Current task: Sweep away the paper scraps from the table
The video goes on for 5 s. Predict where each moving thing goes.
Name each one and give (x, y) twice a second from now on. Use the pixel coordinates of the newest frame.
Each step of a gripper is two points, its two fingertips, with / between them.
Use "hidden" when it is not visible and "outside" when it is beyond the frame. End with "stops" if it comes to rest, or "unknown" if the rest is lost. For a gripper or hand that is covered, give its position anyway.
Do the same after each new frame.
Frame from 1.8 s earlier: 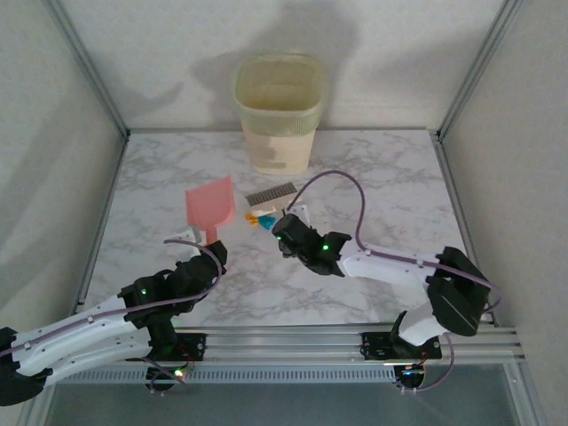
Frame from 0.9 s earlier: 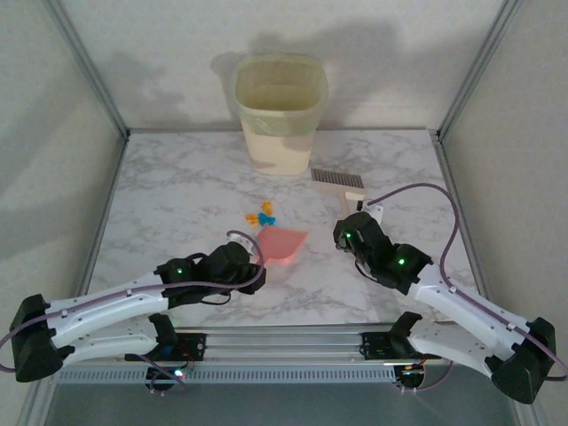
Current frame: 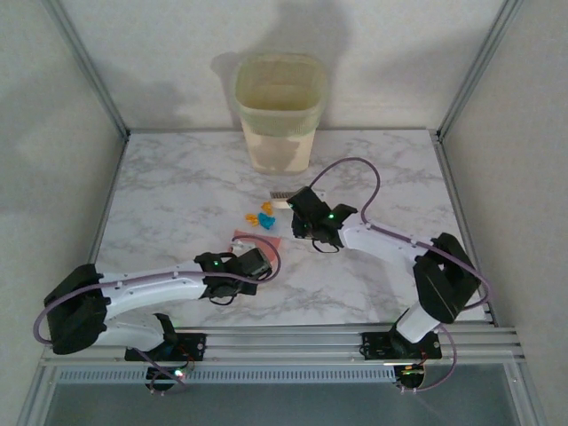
pink dustpan: (254, 249) (251, 243) (249, 240) (249, 239) (249, 239) (249, 233) (253, 218) (261, 197) (273, 166) (300, 97) (307, 79)
wooden hand brush: (294, 203) (287, 201) (272, 209) (288, 211) (304, 214) (330, 215) (346, 215) (336, 214) (327, 214) stops
blue paper scrap: (266, 220) (265, 219) (257, 225) (257, 233) (257, 241) (257, 239) (259, 225) (264, 205) (272, 174) (292, 106) hidden
orange paper scrap: (251, 218) (251, 218) (242, 217) (240, 219) (239, 220) hidden hidden hidden hidden (242, 212) (242, 212)
orange paper scrap: (267, 208) (266, 209) (258, 218) (257, 224) (255, 230) (256, 227) (257, 214) (254, 195) (256, 167) (281, 100) (294, 80)
robot's left gripper: (241, 276)/(249, 277) (241, 268)/(249, 269) (241, 263)/(249, 264) (242, 265)/(250, 266) (240, 266)/(247, 267) (236, 265)/(243, 265) (241, 259)/(249, 260) (247, 247)/(255, 248) (261, 205)/(270, 204) (289, 132)/(297, 130) (295, 110)/(300, 105)
robot's right gripper: (300, 225)/(307, 226) (291, 224)/(298, 225) (280, 233)/(287, 233) (285, 252)/(293, 251) (309, 249)/(316, 249) (331, 246)/(338, 247) (354, 256)/(361, 258) (338, 247)/(345, 249) (328, 245)/(335, 246) stops

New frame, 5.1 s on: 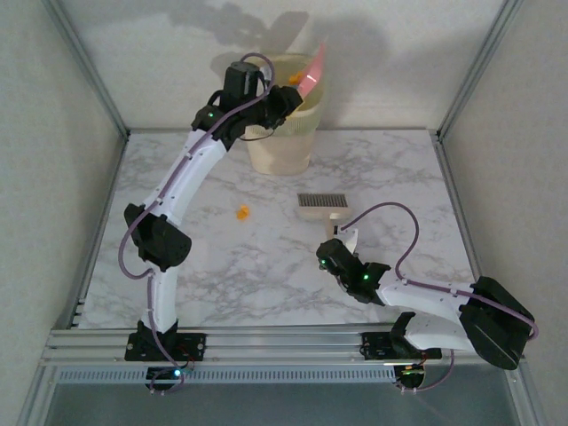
pink dustpan: (307, 78) (314, 73) (307, 69) (299, 65) (294, 64) (294, 80) (290, 149) (272, 227) (257, 268) (242, 273) (237, 269)
wooden hand brush: (325, 213) (324, 213) (324, 214) (325, 215) (325, 216) (325, 215) (327, 215) (330, 212) (305, 199) (262, 200) (247, 210)
robot's left gripper: (298, 106)/(303, 101) (306, 102)/(308, 96) (298, 101)/(299, 94) (295, 99)/(294, 93) (291, 98)/(289, 91) (289, 116)/(294, 113) (280, 188)/(288, 189) (252, 260)/(260, 263) (238, 293)/(246, 295) (225, 298)/(233, 299) (225, 295)/(232, 295)
robot's right gripper: (326, 245)/(333, 246) (326, 245)/(333, 246) (326, 246)/(333, 247) (326, 247)/(333, 248) (326, 248)/(333, 248) (326, 248)/(333, 249) (327, 247)/(334, 248) (332, 248)/(339, 249) (310, 220)/(317, 221) (267, 227)/(274, 226) (253, 227)/(260, 227)

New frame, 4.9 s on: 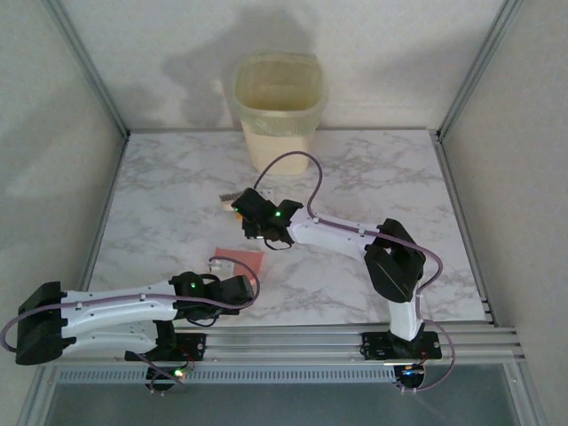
pink dustpan: (237, 269) (236, 267) (236, 267) (237, 266) (236, 265) (232, 262) (231, 250) (248, 223) (278, 176) (288, 133) (299, 90)
wooden hand brush: (246, 205) (250, 229) (274, 218) (270, 220) (267, 234) (282, 228) (317, 202) (340, 201) stops
orange paper scrap: (241, 214) hidden (250, 241) (249, 241) hidden (246, 248) (246, 238) (257, 220) (277, 187) (281, 143) (286, 99)
robot's left gripper: (224, 296)/(232, 296) (225, 293)/(233, 293) (226, 293)/(234, 292) (227, 293)/(235, 292) (227, 292)/(235, 292) (225, 289)/(233, 289) (223, 279)/(231, 279) (239, 259)/(247, 259) (272, 210)/(281, 209) (297, 146)/(306, 145) (294, 118)/(300, 113)
robot's right gripper: (252, 225)/(260, 225) (260, 251)/(267, 250) (283, 246)/(291, 246) (276, 237)/(283, 236) (273, 262)/(280, 259) (291, 261)/(299, 259) (328, 237)/(337, 236) (337, 237)/(345, 236) stops

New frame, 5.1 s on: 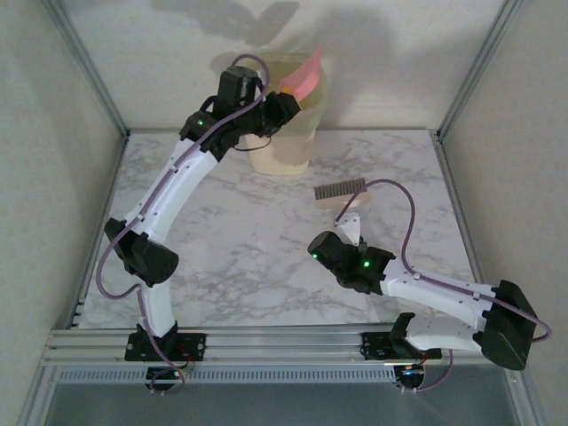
pink dustpan: (301, 82) (307, 82) (293, 79) (292, 63) (291, 120) (290, 177) (289, 234) (285, 236) (281, 237) stops
wooden hand brush: (343, 201) (344, 198) (344, 198) (346, 197) (349, 202) (351, 207) (353, 212) (345, 215) (337, 219) (332, 219) (333, 222)
robot's left gripper: (293, 113)/(299, 108) (299, 112)/(302, 106) (290, 109)/(291, 102) (290, 98)/(290, 91) (304, 133)/(308, 129) (291, 213)/(298, 214) (272, 260)/(280, 261) (268, 263)/(275, 264) (267, 261)/(276, 262) (262, 256)/(280, 259) (248, 235)/(279, 236)
robot's right gripper: (341, 237)/(349, 237) (344, 236)/(352, 235) (344, 236)/(352, 236) (345, 235)/(353, 235) (354, 233)/(363, 234) (371, 236)/(379, 238) (351, 242)/(359, 244) (342, 245)/(350, 245) (337, 245)/(344, 246) (335, 245)/(342, 246) (332, 242)/(343, 242)

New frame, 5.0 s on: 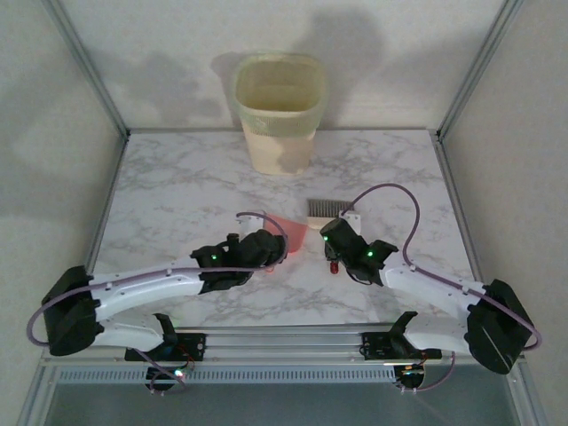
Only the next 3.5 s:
robot's left gripper: (248, 235)/(279, 236) (215, 221)/(248, 213) (160, 227)/(188, 206) (128, 213)/(152, 188) (120, 220)/(146, 197) (127, 218)/(154, 200) (132, 215)/(160, 199) (138, 214)/(167, 201)
robot's right gripper: (332, 242)/(343, 243) (338, 236)/(354, 239) (359, 235)/(390, 244) (383, 203)/(413, 220) (384, 206)/(415, 213) (370, 203)/(401, 205) (376, 203)/(407, 207) (371, 208)/(401, 210)

